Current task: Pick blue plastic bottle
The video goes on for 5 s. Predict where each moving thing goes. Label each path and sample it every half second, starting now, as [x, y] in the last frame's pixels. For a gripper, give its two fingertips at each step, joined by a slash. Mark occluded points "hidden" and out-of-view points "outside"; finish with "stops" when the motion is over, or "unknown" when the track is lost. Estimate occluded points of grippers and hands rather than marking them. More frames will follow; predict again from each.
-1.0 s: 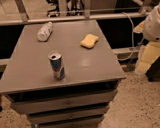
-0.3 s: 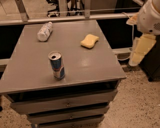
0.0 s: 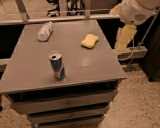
robot gripper: [110, 14]/[118, 53] [93, 8]/[106, 46] [87, 6]/[101, 44] [74, 15]/[95, 48] [59, 30]/[88, 50] [49, 36]/[79, 49] [38, 42]/[70, 49] [28, 45]/[62, 47] [19, 42]/[54, 42] [21, 42]/[55, 42] [26, 38]/[60, 38]

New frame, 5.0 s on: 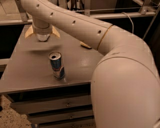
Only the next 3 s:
clear plastic bottle with blue and white label: [45, 32] [45, 32] [45, 32] [45, 32] [45, 30] [45, 26] [43, 17]
robot gripper: [26, 38]/[60, 38] [30, 33]/[63, 31] [32, 30]/[62, 28] [32, 32]/[56, 31] [36, 34]/[53, 33] [38, 30]/[51, 29] [36, 23]/[51, 22]

